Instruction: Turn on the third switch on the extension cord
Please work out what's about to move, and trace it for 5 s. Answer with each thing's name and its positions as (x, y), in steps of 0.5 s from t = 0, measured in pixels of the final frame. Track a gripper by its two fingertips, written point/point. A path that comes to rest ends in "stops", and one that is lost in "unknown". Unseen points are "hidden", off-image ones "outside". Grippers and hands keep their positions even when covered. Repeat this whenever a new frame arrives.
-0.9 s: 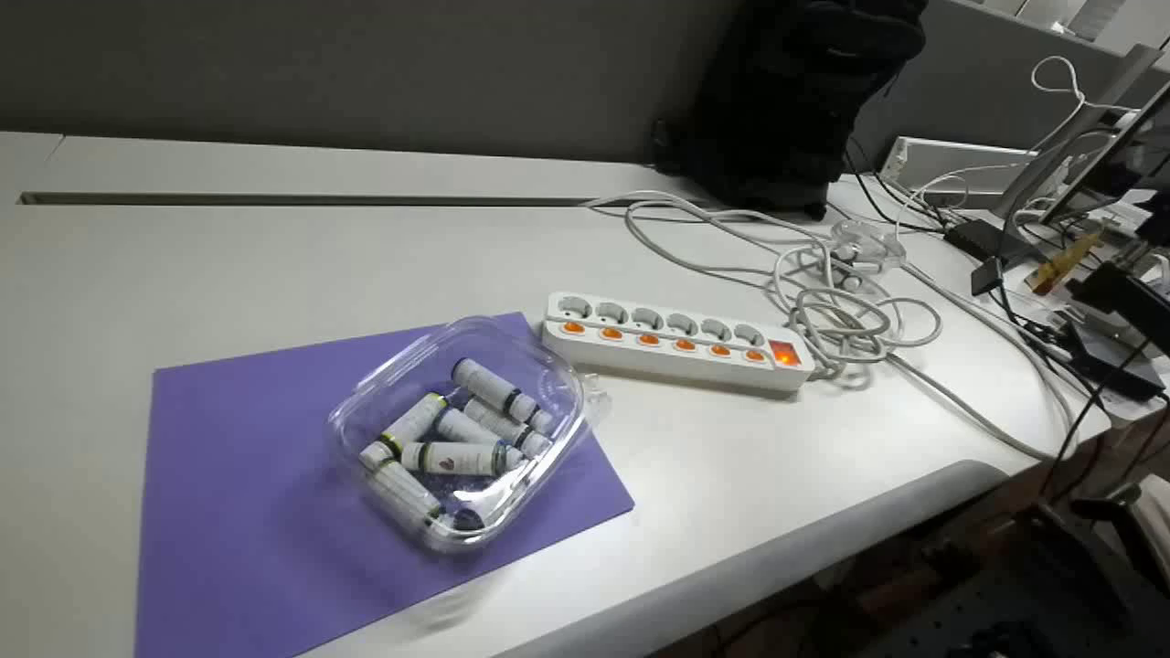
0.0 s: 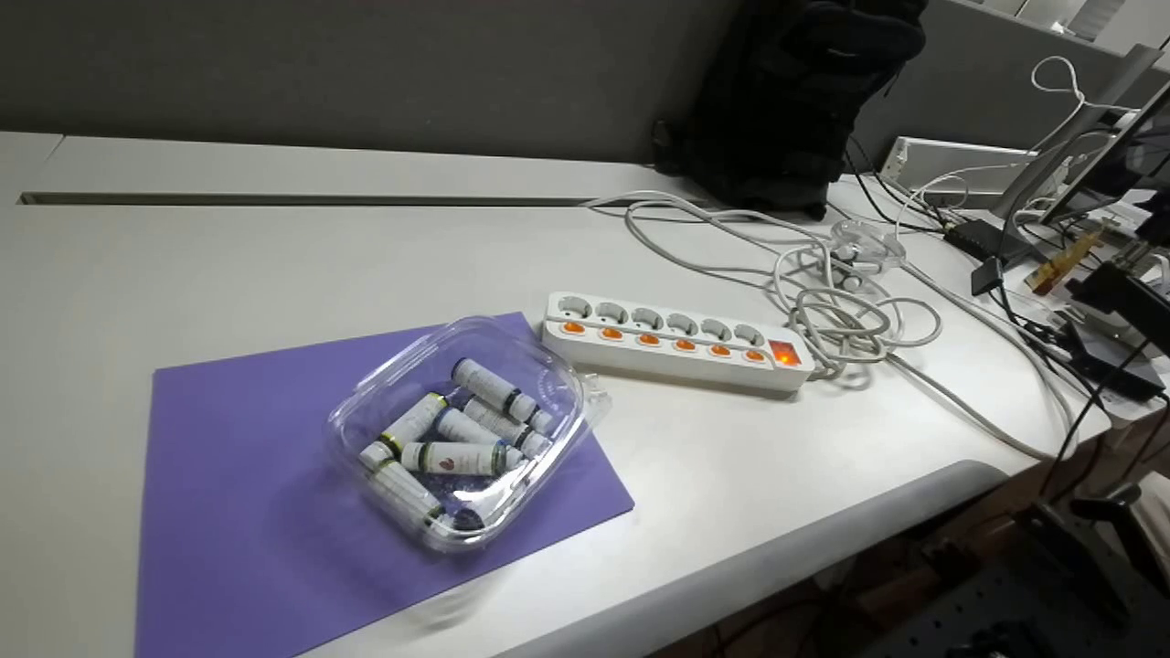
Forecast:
black robot gripper: outside (957, 112)/(1028, 157) (787, 170)/(873, 184) (735, 228)/(811, 236) (718, 302)/(755, 302) (716, 318)/(724, 320) (709, 316)/(717, 320) (682, 319)/(689, 323) (667, 325)/(675, 329) (661, 335)/(668, 338) (655, 343)/(663, 346)

